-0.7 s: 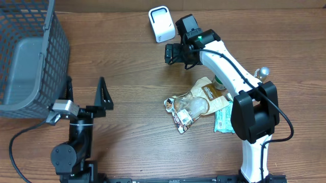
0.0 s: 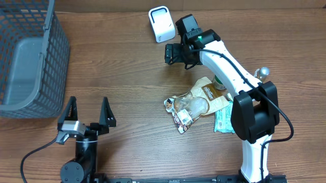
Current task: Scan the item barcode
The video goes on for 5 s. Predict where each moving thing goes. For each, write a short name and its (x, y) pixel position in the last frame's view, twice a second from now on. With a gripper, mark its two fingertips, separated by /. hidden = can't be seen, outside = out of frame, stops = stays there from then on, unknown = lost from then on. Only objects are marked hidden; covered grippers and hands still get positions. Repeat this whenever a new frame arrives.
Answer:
robot's left gripper: (75, 96)/(105, 97) (80, 101)/(108, 100) (85, 108)/(112, 106) stops
robot's right gripper: (167, 58)/(190, 60) (167, 58)/(190, 59) (167, 58)/(190, 59) (167, 58)/(190, 60) (167, 58)/(190, 59) (167, 58)/(190, 60) (167, 58)/(190, 60) (167, 58)/(190, 60) (167, 58)/(190, 60) (167, 55)/(190, 56) (178, 29)/(206, 30)

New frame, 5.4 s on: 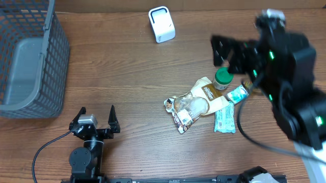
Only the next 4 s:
robot's right gripper: (216, 43)/(248, 46) (246, 98)/(275, 104) (255, 101)/(280, 105) (244, 101)/(276, 93) (227, 103)/(254, 98) stops

